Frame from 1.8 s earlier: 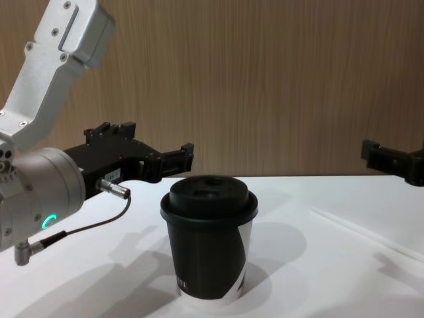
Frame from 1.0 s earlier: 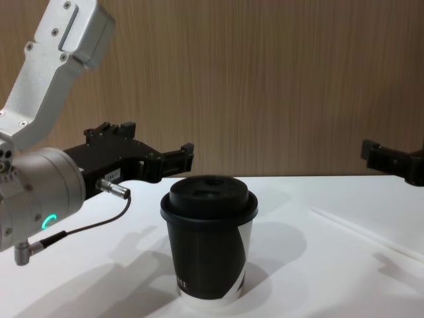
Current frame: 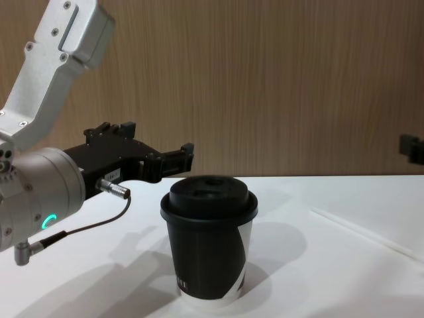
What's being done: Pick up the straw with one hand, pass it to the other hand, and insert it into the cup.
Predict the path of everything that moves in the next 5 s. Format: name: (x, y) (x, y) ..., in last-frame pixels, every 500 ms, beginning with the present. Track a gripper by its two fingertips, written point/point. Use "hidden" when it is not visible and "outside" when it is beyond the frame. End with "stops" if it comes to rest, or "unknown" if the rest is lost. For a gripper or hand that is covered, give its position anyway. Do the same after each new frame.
white straw: (374, 238) (374, 238) (374, 238) (374, 238) (374, 238) (374, 238) (374, 238) (373, 238) (372, 239) (371, 241) (364, 196)
right gripper: (404, 144)/(423, 133) (410, 166)/(423, 152) (396, 202)/(423, 184) (390, 228)/(423, 208) (390, 243)/(423, 222) (392, 251)/(423, 229) (394, 256)/(423, 235) (401, 257)/(423, 242) (407, 258)/(423, 248) (412, 260)/(422, 253) (404, 216)/(411, 211)

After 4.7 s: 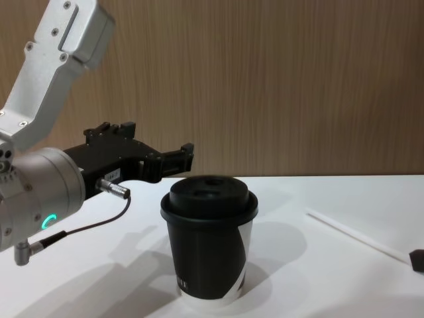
white straw: (371, 241) (359, 166) (346, 90) (334, 50) (323, 32) (311, 15) (307, 11) stops
left gripper: (130, 127)/(188, 149) (130, 127)/(188, 149) (130, 127)/(188, 149) (130, 127)/(188, 149) (130, 127)/(188, 149) (130, 127)/(188, 149) (138, 101)/(198, 117) (146, 74)/(207, 84) outside outside outside
right gripper: (414, 260)/(422, 256) (397, 186)/(404, 182) (379, 112)/(386, 108) (355, 65)/(362, 61) (327, 35)/(334, 33) (299, 6)/(306, 6) (292, 0)/(299, 0) stops

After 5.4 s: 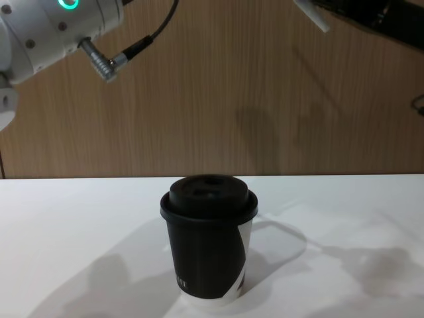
white straw: (306, 10) (306, 10) (306, 10) (306, 10) (306, 10) (296, 10) (271, 12) (246, 13) (224, 28) (203, 46) (201, 58)

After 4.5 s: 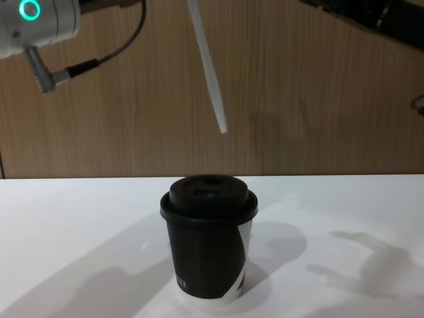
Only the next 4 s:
white straw: (203, 46) (201, 58) (198, 69) (196, 81) (205, 93) (208, 99) (213, 166) (219, 167) (219, 167)
left gripper: outside outside outside (193, 19)/(203, 19) (203, 29)/(213, 28) (210, 46)/(221, 45) (205, 55)/(235, 54) (182, 63)/(234, 60) (168, 69)/(222, 64)

